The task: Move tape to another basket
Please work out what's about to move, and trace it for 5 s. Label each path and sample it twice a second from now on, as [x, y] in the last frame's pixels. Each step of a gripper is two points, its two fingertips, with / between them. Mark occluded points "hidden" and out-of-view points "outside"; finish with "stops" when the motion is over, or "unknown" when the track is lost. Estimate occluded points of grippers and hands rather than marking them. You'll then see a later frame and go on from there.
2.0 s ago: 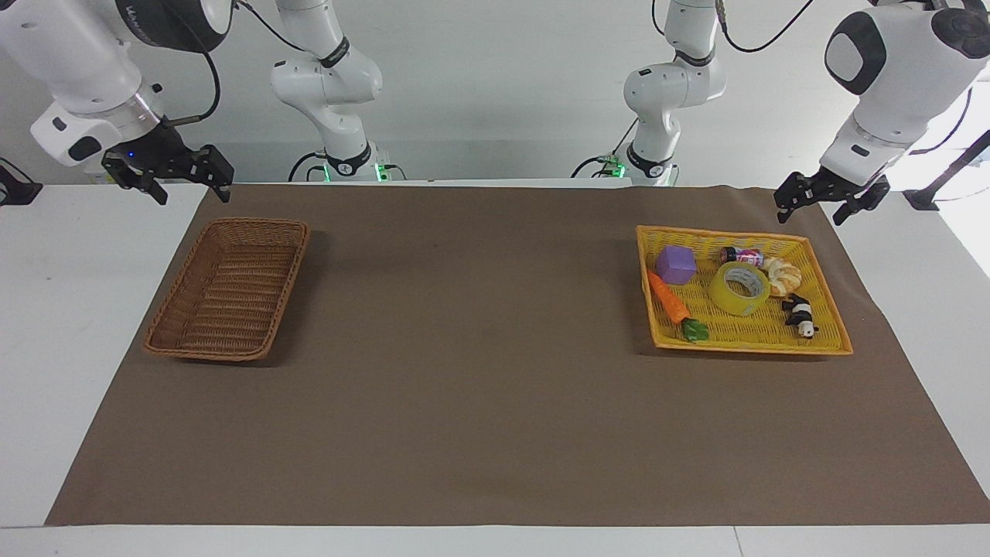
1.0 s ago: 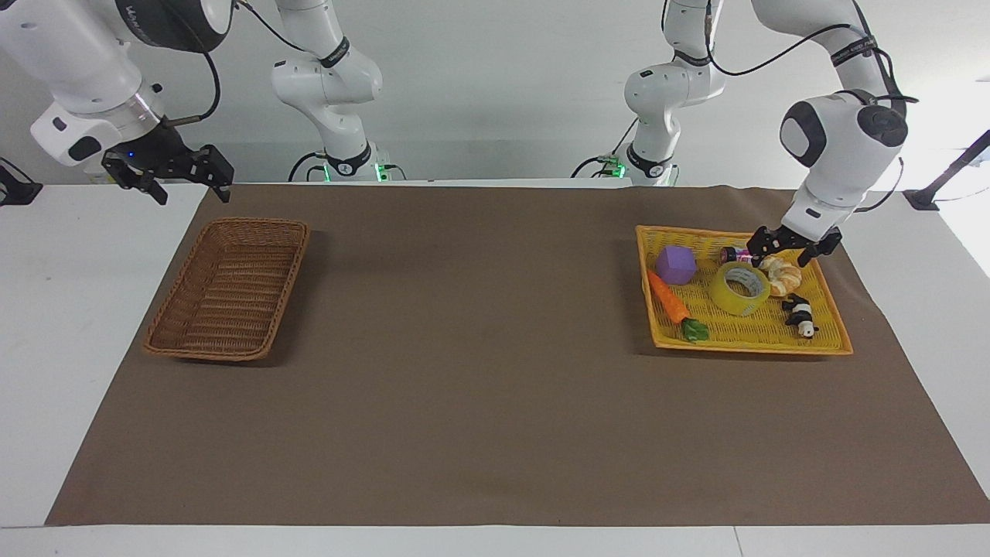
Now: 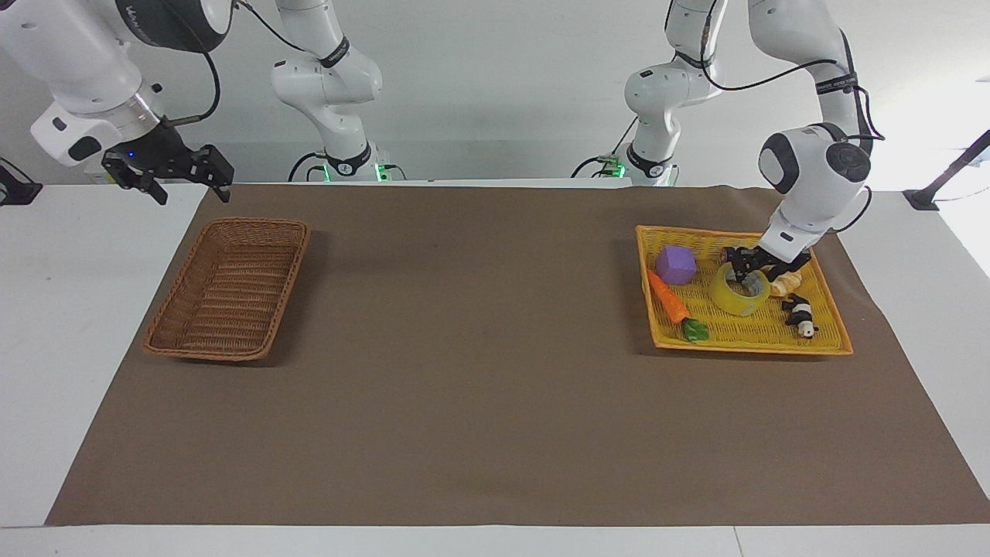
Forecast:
yellow tape roll: [739, 288] [739, 288] [739, 288] [734, 283] [743, 272] [680, 271] [602, 264] [586, 261] stops
robot's left gripper: [741, 280]/[770, 279] [738, 285]/[766, 284] [738, 284]/[764, 283] [742, 283]/[757, 282] [756, 275]/[766, 275] [709, 273]/[719, 271] [603, 265]/[613, 264] stops
robot's right gripper: [166, 200]/[224, 198] [166, 200]/[224, 198] [166, 200]/[224, 198] [166, 200]/[224, 198] [166, 200]/[224, 198] [166, 200]/[224, 198] [166, 200]/[224, 198] [197, 191]/[253, 185] [317, 237]/[354, 212] [464, 270]/[489, 249] [540, 273]/[563, 259]

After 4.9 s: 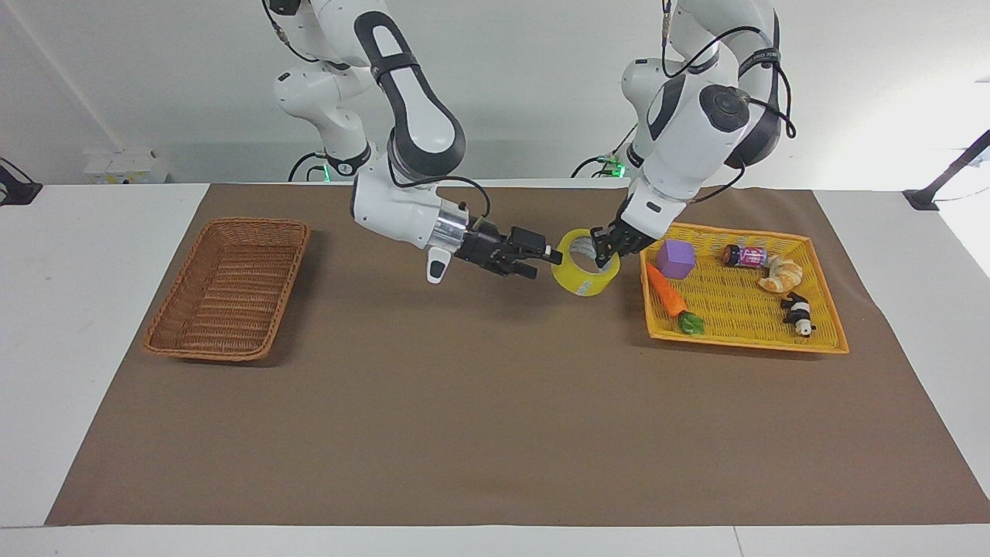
yellow tape roll: [586, 261] [589, 264] [589, 266] [589, 266] [564, 285] [448, 293] [271, 270] [238, 269] [245, 276] [237, 288] [237, 288]
robot's left gripper: [600, 266]/[609, 265] [604, 268]/[614, 267] [604, 269]/[614, 267] [604, 269]/[615, 268] [658, 247]/[698, 240] [756, 239]/[800, 234] [761, 238]/[805, 234] [766, 232]/[814, 226] stops
robot's right gripper: [536, 274]/[560, 260] [553, 268]/[577, 254] [559, 268]/[577, 257] [563, 267]/[578, 257] [555, 272]/[571, 261] [423, 284]/[438, 273] [251, 259]/[259, 248] [221, 259]/[227, 247] [231, 269]/[238, 256] [188, 282]/[216, 257] [172, 241]/[220, 226]

